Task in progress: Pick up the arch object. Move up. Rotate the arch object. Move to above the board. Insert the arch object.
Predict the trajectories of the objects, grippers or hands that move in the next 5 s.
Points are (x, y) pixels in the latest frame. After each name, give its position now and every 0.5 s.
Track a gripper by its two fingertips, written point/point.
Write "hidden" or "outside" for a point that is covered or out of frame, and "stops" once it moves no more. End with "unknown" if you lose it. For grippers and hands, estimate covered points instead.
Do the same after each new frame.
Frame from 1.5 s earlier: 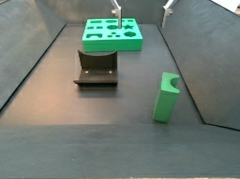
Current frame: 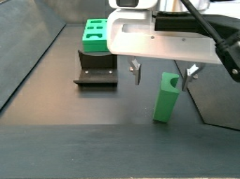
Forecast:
green arch block: (166, 97) (164, 98) (162, 99) (161, 98) (161, 94) (165, 78) (164, 47) (162, 11) (162, 7) stops
gripper: (141, 83)/(180, 89) (141, 94)/(177, 100) (149, 98)/(166, 101) (149, 96)/(165, 98) (150, 94)/(166, 96) (154, 78)/(171, 81) (150, 46)/(167, 48) (149, 9)/(165, 10) outside outside outside

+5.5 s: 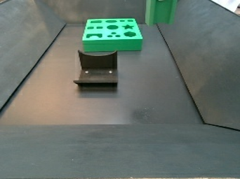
green arch block: (161, 6) (160, 12) (159, 20) (155, 39) (152, 53) (152, 56) (151, 59) stops
gripper: outside outside (154, 13)/(157, 18) (150, 36)/(153, 42) (148, 52)/(150, 58) (145, 49)/(150, 63) (148, 32)/(153, 44) (146, 30)/(159, 43) (142, 31)/(164, 42) (139, 33)/(166, 40) (137, 35)/(167, 38)

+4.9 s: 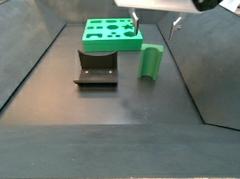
green arch block: (151, 61) (151, 61) (151, 61) (154, 56) (159, 48) (169, 25) (178, 11) (183, 3) hidden hidden hidden
gripper: (137, 34)/(167, 39) (137, 36)/(167, 37) (137, 52)/(164, 52) (143, 61)/(155, 61) (151, 48)/(163, 47) (160, 26)/(174, 25) (170, 0)/outside outside outside outside outside

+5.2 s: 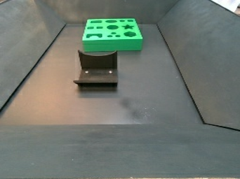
green arch block: hidden hidden hidden (107, 3) (100, 4) (95, 7) (94, 11) (92, 17) (93, 20) (93, 24) (94, 28)
gripper: outside outside outside outside outside (89, 0)/(99, 0) (87, 10)/(97, 9) (87, 16)/(97, 16) (88, 20)/(98, 19) (88, 21)/(98, 21) (89, 27)/(99, 27)

